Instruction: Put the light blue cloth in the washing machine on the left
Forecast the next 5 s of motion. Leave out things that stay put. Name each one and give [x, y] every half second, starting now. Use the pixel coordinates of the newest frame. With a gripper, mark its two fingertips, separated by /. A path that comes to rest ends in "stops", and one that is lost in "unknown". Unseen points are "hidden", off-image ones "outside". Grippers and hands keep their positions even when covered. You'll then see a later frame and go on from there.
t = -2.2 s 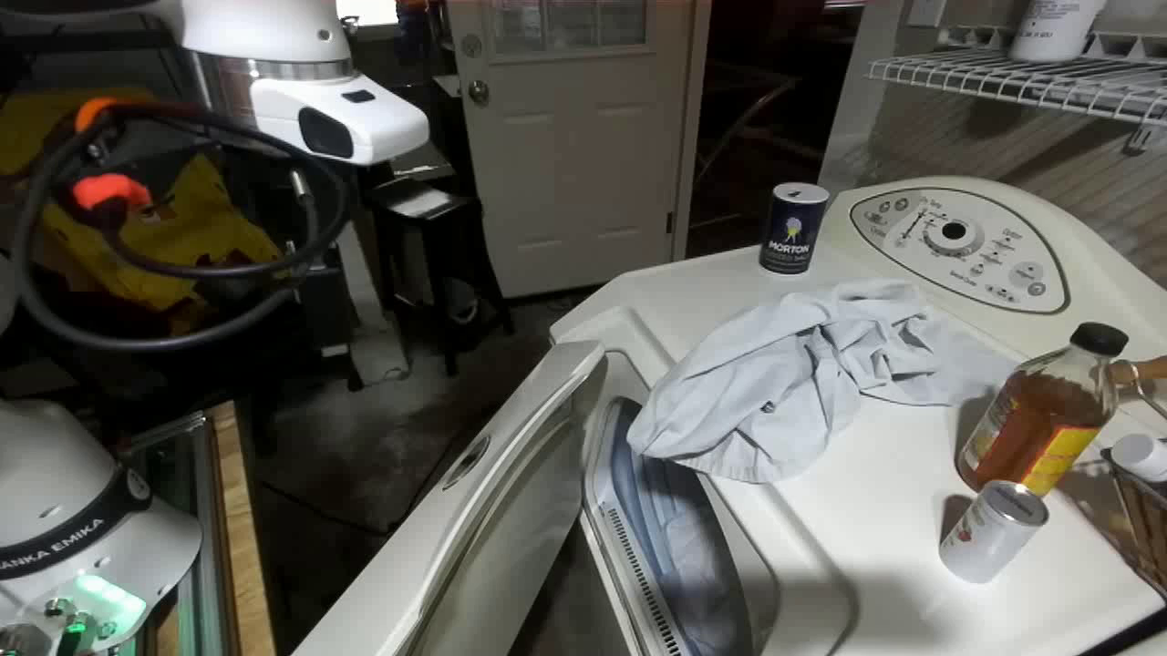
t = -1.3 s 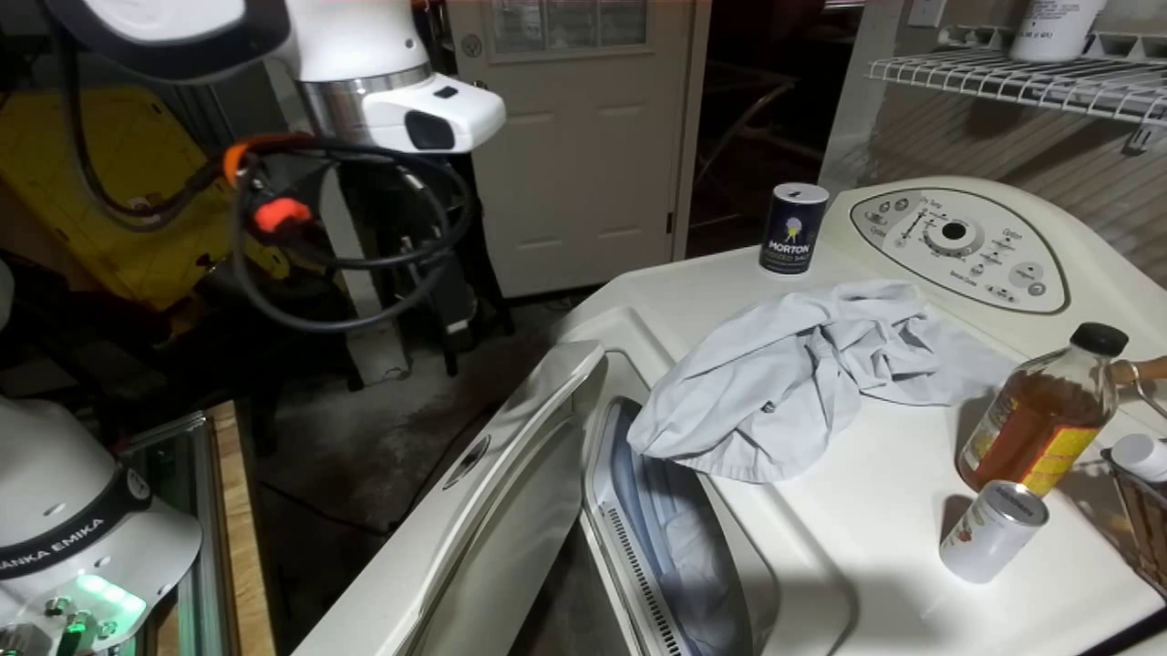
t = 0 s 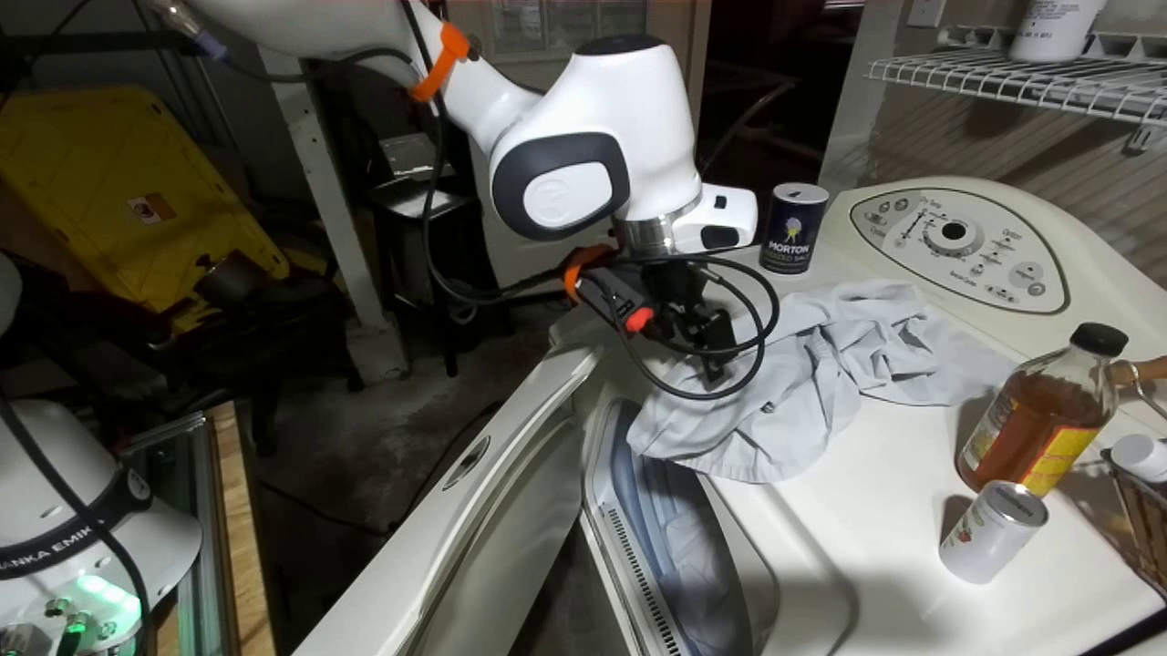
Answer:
light blue cloth: [797, 377] [797, 377] [797, 377] [797, 377] [791, 375] [783, 373] [769, 330] [751, 266] [726, 207] [704, 280] [705, 302]
gripper: [716, 377]/[671, 342] [732, 374]/[688, 344] [745, 372]/[706, 346] [754, 378]/[716, 358] [752, 381]/[725, 370] [713, 372]/[706, 370] [704, 302]/[702, 301] [737, 151]/[734, 151] [735, 27]/[732, 29] [711, 156]/[708, 157] [742, 229]/[739, 229]

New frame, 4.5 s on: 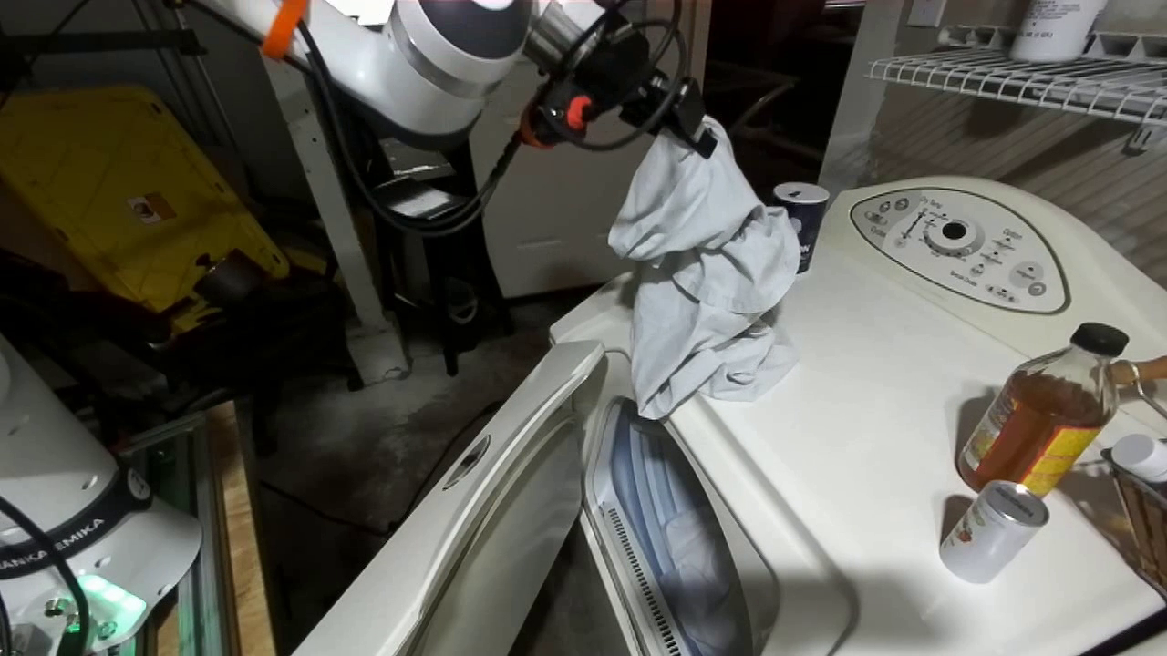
light blue cloth: [704, 279] [705, 301] [706, 323] [707, 345] [707, 353] [700, 349] [691, 344] [669, 336] [665, 330] [659, 304] [680, 318]
gripper: [711, 150]/[708, 150] [739, 225]/[736, 225] [768, 276]/[765, 275] [752, 315]/[749, 315] [749, 346]/[747, 345] [780, 355]/[754, 346] [776, 392]/[732, 356] [732, 392]/[702, 343] [720, 369]/[699, 324] [699, 324]/[693, 306] [722, 275]/[720, 267]

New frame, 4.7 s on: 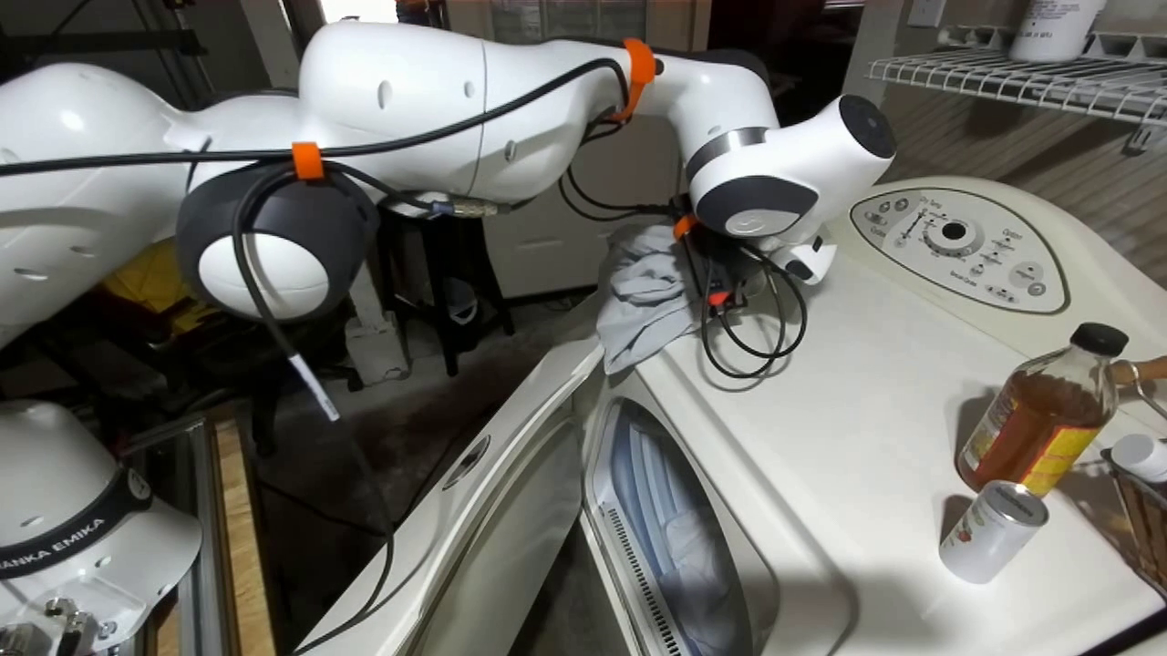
light blue cloth: [656, 293] [692, 330] [727, 366] [740, 412] [665, 493] [622, 538] [599, 573] [574, 612] [567, 615] [563, 609] [565, 590]
gripper: [698, 302]/[695, 293] [744, 266]/[741, 259] [804, 296]/[798, 289] [772, 417]/[767, 407] [658, 551]/[658, 538] [657, 541]/[657, 528] [633, 576]/[633, 563] [608, 607]/[608, 594] [601, 604]/[600, 591] [578, 600]/[577, 588] [569, 583]/[570, 572]

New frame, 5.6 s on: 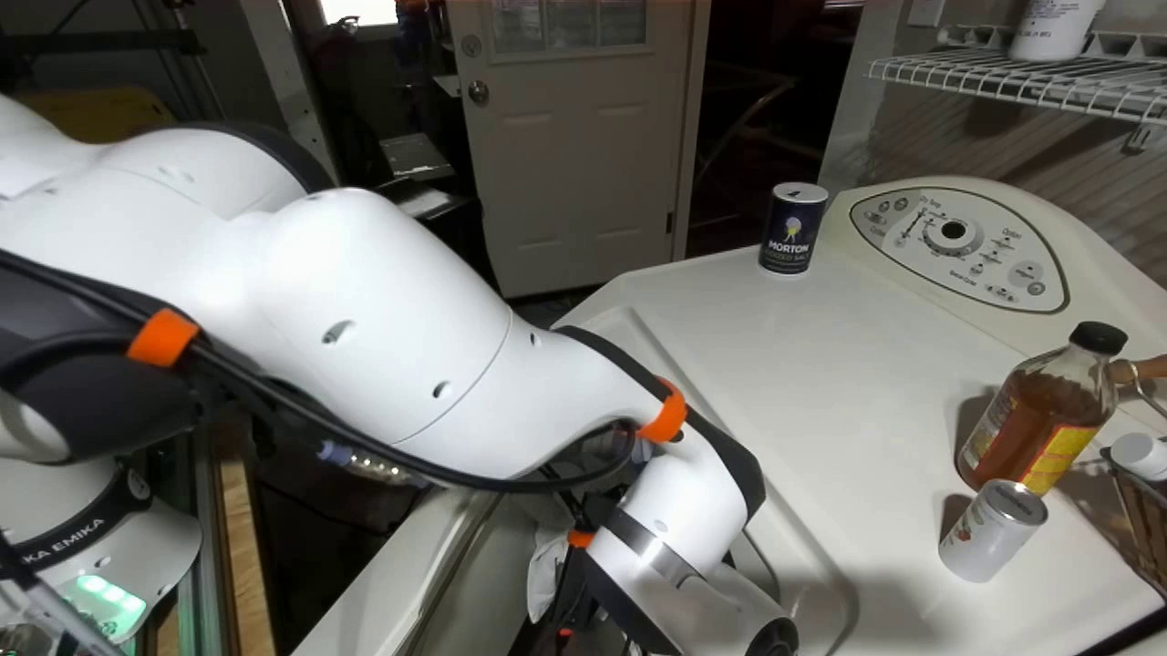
light blue cloth: [602, 559] [604, 558] [609, 534] [631, 497] [646, 480] [650, 476] [652, 478] [654, 479] hidden hidden hidden
gripper: [585, 525]/[587, 516] [584, 529]/[587, 519] [579, 527]/[582, 518] [598, 494]/[601, 486] [616, 479]/[617, 472] [616, 470]/[617, 464] [616, 470]/[617, 464] [623, 459]/[624, 452] [650, 420]/[651, 414] [673, 408]/[675, 403] [710, 388]/[712, 383]

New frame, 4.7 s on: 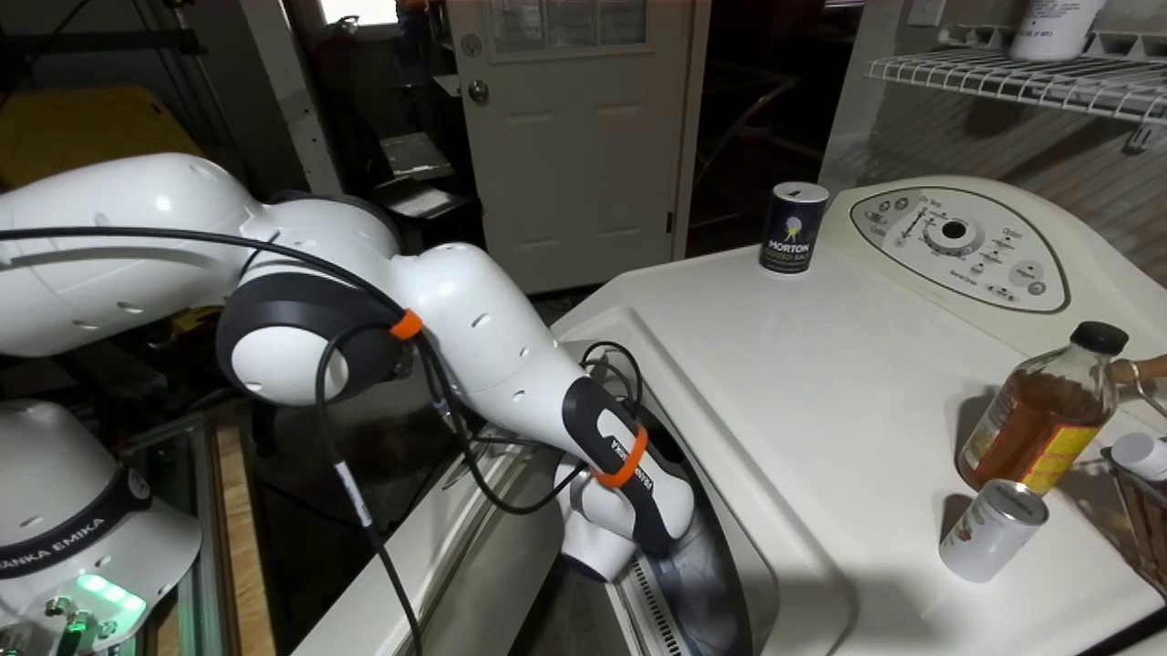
gripper: [690, 398]/[692, 394] [724, 384]/[726, 380] [735, 391]/[736, 387] [737, 393]/[738, 385] [735, 415]/[736, 389] [735, 461]/[736, 420] [756, 527]/[756, 474] [725, 612]/[729, 548] outside/[713, 588] outside/[702, 599] outside/[701, 597]

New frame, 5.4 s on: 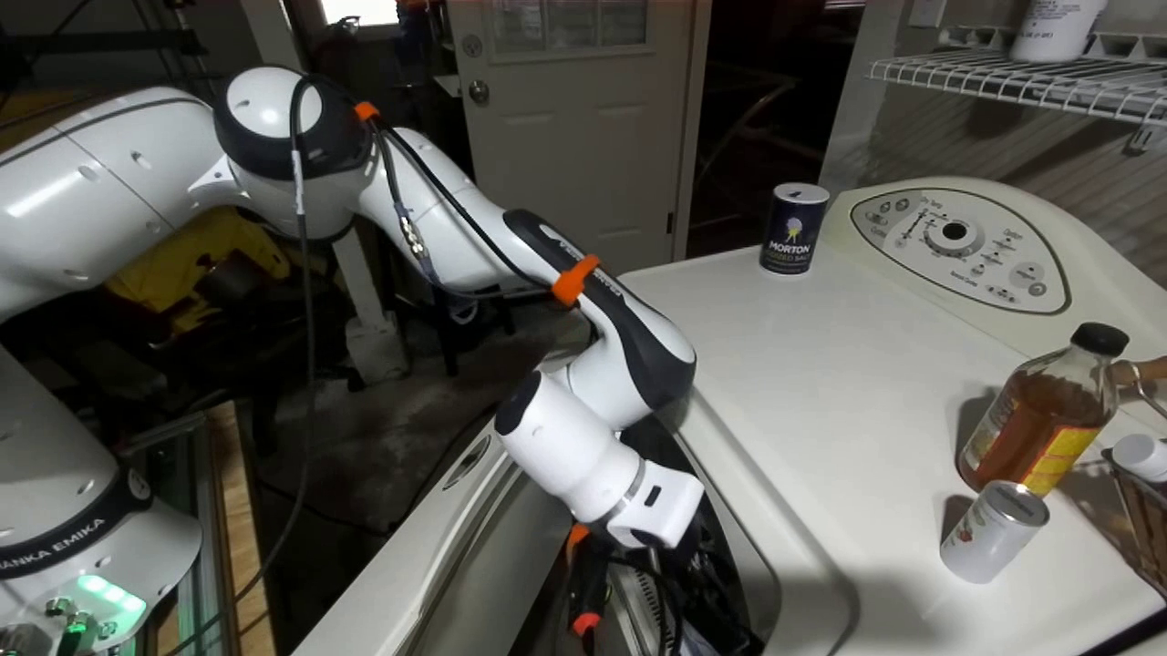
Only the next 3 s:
gripper: [755, 646]/[731, 581] [714, 581]/[677, 543] [687, 491]/[648, 465] [676, 401]/[634, 392] [636, 422]/[593, 399] [597, 354]/[565, 312] [612, 315]/[594, 270]

